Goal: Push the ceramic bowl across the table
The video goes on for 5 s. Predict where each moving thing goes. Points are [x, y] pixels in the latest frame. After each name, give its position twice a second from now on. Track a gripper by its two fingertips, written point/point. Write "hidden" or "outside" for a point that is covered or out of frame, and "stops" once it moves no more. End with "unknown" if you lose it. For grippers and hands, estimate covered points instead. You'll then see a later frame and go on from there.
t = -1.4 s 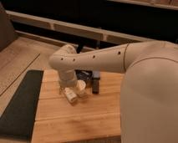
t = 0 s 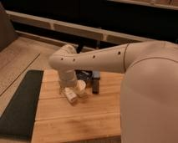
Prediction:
robot's right gripper: [62, 94]/[79, 92] [63, 94]/[80, 92] [68, 87]/[85, 83] [68, 78]/[84, 72] [70, 73]/[86, 68] [80, 76]/[95, 72] [81, 77]/[95, 75] [79, 80]/[92, 77] [84, 75]/[97, 71] [90, 78]/[103, 75] [91, 79]/[104, 76]

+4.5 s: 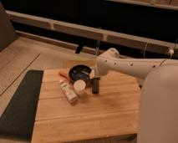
dark ceramic bowl: [81, 75] [81, 75] [81, 75] [80, 75] [80, 75] [79, 72] [77, 70] stops
robot's right gripper: [90, 78]/[103, 75] [91, 79]/[104, 76] [93, 83]/[106, 80] [89, 86]/[101, 81] [88, 84]/[99, 79] [85, 80]/[96, 74] [87, 71]/[98, 65] [86, 68]/[97, 64] [85, 70]/[96, 65] [77, 73]/[88, 67] [76, 76]/[88, 71]

